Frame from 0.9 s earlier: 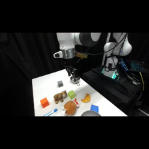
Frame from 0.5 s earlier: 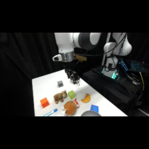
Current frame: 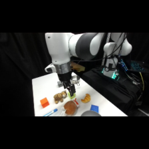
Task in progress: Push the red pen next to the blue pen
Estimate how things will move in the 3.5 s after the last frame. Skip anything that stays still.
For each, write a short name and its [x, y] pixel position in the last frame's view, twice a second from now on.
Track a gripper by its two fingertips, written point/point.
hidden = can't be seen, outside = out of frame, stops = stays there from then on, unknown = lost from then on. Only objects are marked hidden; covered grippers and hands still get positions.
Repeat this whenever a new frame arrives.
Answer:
black robot gripper: [65, 88]/[72, 96] [57, 109]/[63, 116] outside outside outside outside outside [41, 99]/[41, 105]

